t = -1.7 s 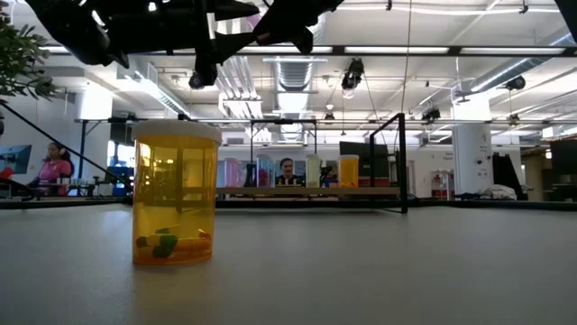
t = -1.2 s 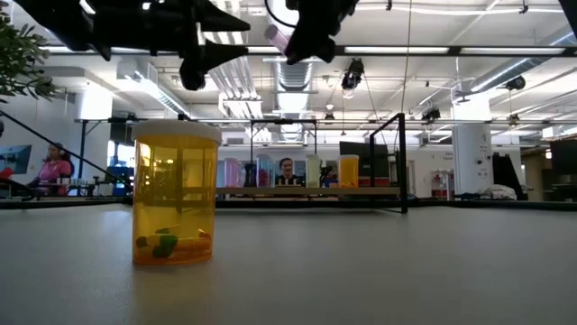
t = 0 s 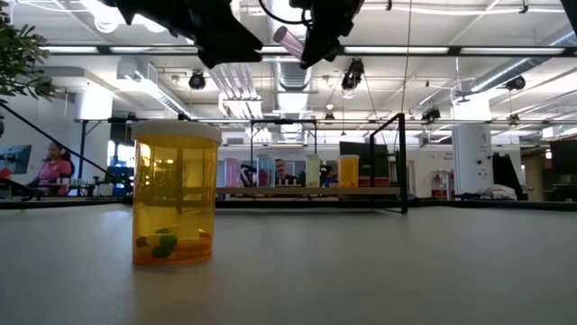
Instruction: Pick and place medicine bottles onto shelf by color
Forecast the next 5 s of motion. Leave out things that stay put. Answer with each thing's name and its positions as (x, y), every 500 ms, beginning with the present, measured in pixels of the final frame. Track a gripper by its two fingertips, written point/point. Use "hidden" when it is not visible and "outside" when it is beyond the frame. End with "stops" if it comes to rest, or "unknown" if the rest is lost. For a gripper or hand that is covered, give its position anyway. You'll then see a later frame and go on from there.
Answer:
pink pill bottle: (290, 42) (284, 45) (277, 48) (273, 50) (270, 51) (268, 59) (264, 73) (248, 111) (232, 150) (226, 166) (224, 167)
wooden shelf with black frame: (290, 164) (290, 164) (290, 164) (290, 164) (290, 164) (290, 164) (290, 164) (290, 164) (290, 164) (282, 164) (277, 163)
robot's left gripper: (261, 53)/(261, 43) (267, 46)/(266, 35) (270, 40)/(269, 30) (269, 40)/(268, 31) (269, 39)/(268, 33) (269, 39)/(268, 33) (261, 59)/(261, 53) (241, 102)/(244, 98) (236, 138)/(238, 136) (233, 156)/(235, 156) (230, 156)/(232, 156)
robot's right gripper: (305, 55)/(304, 61) (298, 68)/(297, 73) (287, 60)/(287, 65) (283, 64)/(282, 69) (282, 63)/(281, 68) (282, 61)/(282, 68) (322, 51)/(322, 60) (345, 60)/(346, 66) (348, 69)/(351, 74) (344, 69)/(348, 73) (341, 68)/(345, 72)

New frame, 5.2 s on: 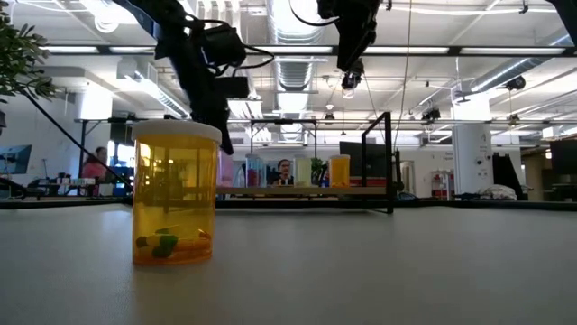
pink pill bottle: (224, 166) (218, 167) (214, 168) stops
robot's left gripper: (232, 152)/(233, 152) (225, 155)/(223, 156) (223, 158)/(220, 159) (222, 158)/(220, 159) (218, 160)/(217, 161) (217, 160)/(215, 162) (216, 159)/(215, 162) (222, 154)/(220, 156) (239, 125)/(240, 126) (240, 53)/(242, 42) outside
robot's right gripper: (341, 68)/(344, 72) (341, 68)/(344, 72) (340, 67)/(344, 72) (339, 67)/(343, 72) (339, 67)/(343, 72) (339, 67)/(343, 72) (339, 67)/(343, 72) (339, 67)/(343, 72) (339, 67)/(342, 72) (310, 45)/(313, 57) outside

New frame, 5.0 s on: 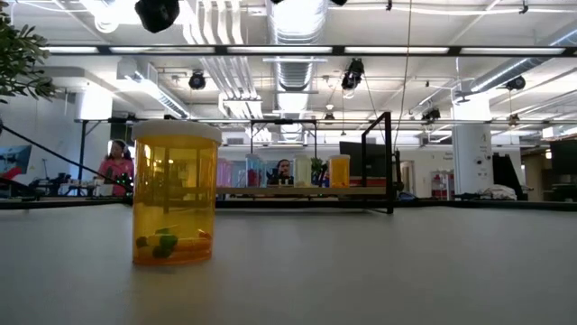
orange pill bottle with capsules: (175, 192) (175, 192) (175, 192) (175, 192) (175, 192) (175, 192) (175, 192) (175, 192) (176, 192) (184, 182) (234, 127)
robot's right gripper: outside outside outside outside outside outside/(204, 54) (146, 16)/(182, 82) (141, 47)/(184, 114) (145, 53)/(186, 117) (163, 81)/(184, 114) (199, 21)/(212, 59)

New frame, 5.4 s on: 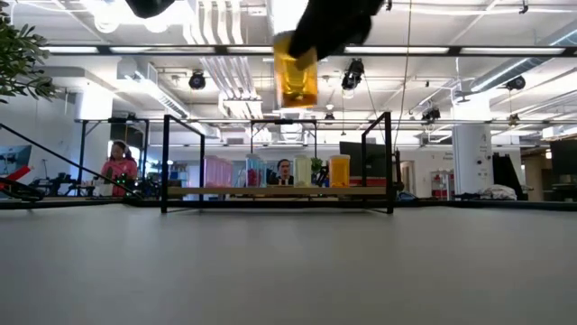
orange pill bottle with capsules: (295, 70) (350, 135) (337, 150) (334, 152) (336, 153) (341, 159) (343, 164) stops
robot's right gripper: (285, 31)/(290, 47) (342, 119)/(356, 125) (329, 139)/(346, 142) (323, 145)/(341, 149) (321, 140)/(339, 146) (331, 154)/(350, 157) (334, 157)/(353, 160) (334, 159)/(353, 162) (335, 160)/(353, 162) (333, 159)/(353, 162) (328, 158)/(357, 161)

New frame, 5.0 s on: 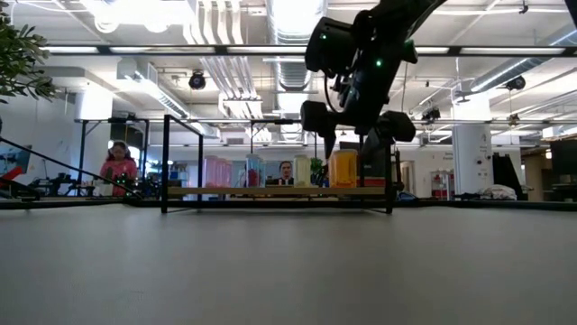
robot's left gripper: outside outside outside outside outside outside outside outside outside (179, 2)/outside (157, 14)/outside
robot's right gripper: (328, 158)/(357, 161) (324, 130)/(355, 138) (340, 67)/(360, 78) (383, 22)/(397, 35) (403, 47)/(415, 58) (409, 48)/(414, 64) (427, 42)/(430, 62) (433, 54)/(434, 77) (432, 75)/(433, 99) (432, 82)/(434, 104) (434, 102)/(438, 123)

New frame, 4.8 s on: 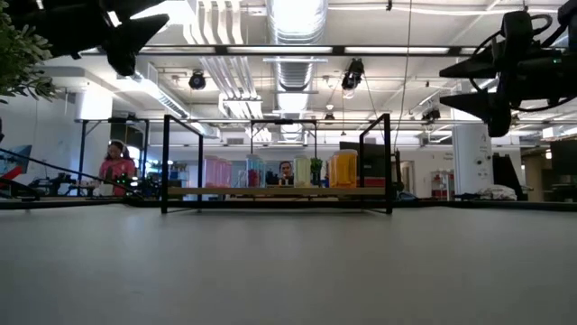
robot's left gripper: (167, 8)/outside (145, 9)/outside (148, 32)/(143, 17) (154, 45)/(151, 32) (158, 52)/(156, 40) (161, 59)/(160, 47) (164, 65)/(163, 54) stops
robot's right gripper: (432, 94)/(436, 115) (434, 105)/(439, 126) stops

